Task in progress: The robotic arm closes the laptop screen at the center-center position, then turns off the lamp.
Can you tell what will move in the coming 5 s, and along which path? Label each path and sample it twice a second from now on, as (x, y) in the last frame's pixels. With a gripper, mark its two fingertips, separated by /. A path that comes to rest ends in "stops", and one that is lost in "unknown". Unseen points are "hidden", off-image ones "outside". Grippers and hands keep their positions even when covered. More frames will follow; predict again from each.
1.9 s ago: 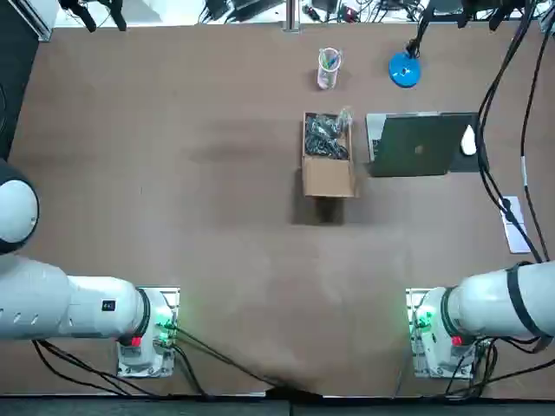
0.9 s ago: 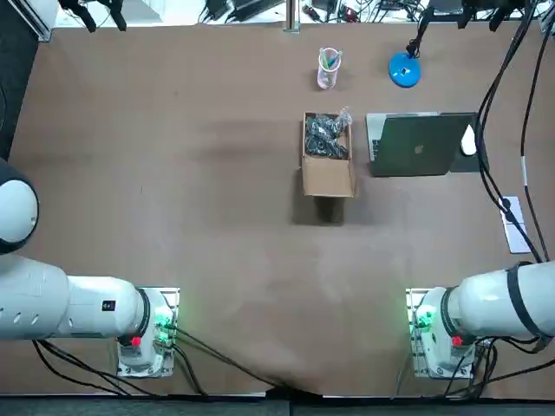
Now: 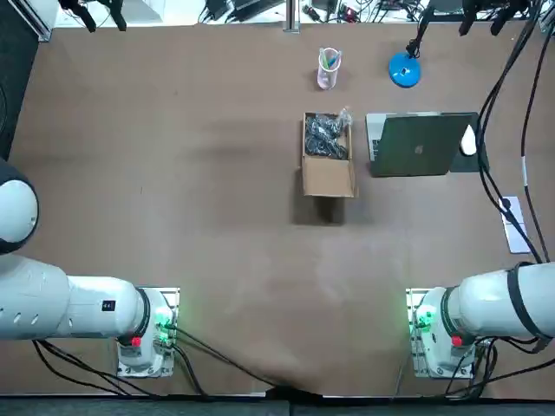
right gripper: (462, 34)/(494, 34) (470, 53)/(504, 52) (469, 88)/(500, 89) (469, 110)/(478, 111) (457, 122)/(461, 123) (443, 135)/(448, 136) (434, 140)/(439, 142) (429, 139)/(434, 140) (427, 127)/(431, 128) (421, 118)/(425, 120) (414, 118)/(418, 120)

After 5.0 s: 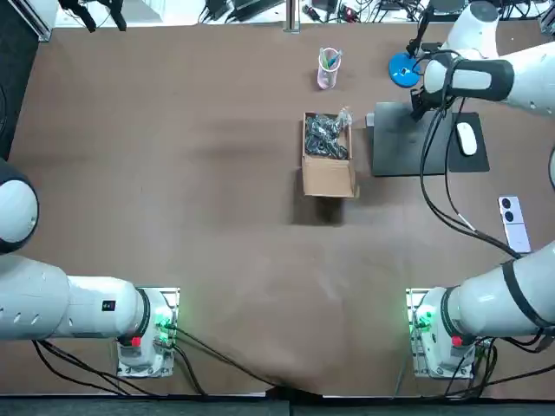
right gripper: (414, 118)/(418, 120) (409, 120)/(414, 122) (408, 122)/(413, 123) (409, 108)/(413, 109) (409, 94)/(414, 96) (407, 88)/(411, 90) (404, 84)/(409, 86) (401, 80)/(406, 81) (401, 77)/(406, 79) (401, 75)/(406, 76) (401, 72)/(406, 74)

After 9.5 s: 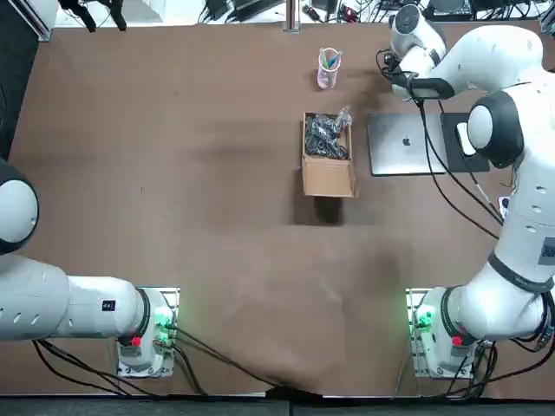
right gripper: (402, 73)/(407, 75) (403, 73)/(407, 75) (403, 73)/(407, 75) (403, 73)/(408, 75) (403, 71)/(407, 73) (403, 70)/(407, 71) (402, 69)/(406, 71) (401, 71)/(405, 73) (399, 74)/(403, 76) (401, 76)/(405, 77) (419, 67)/(425, 69)

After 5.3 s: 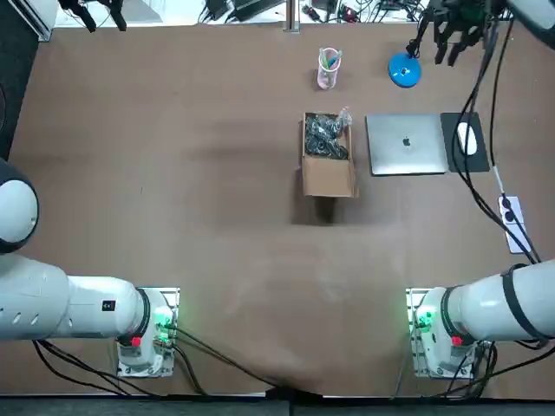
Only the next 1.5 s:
right gripper: (438, 63)/(451, 65) (450, 51)/(480, 55) (469, 42)/(501, 44) (468, 42)/(500, 44)

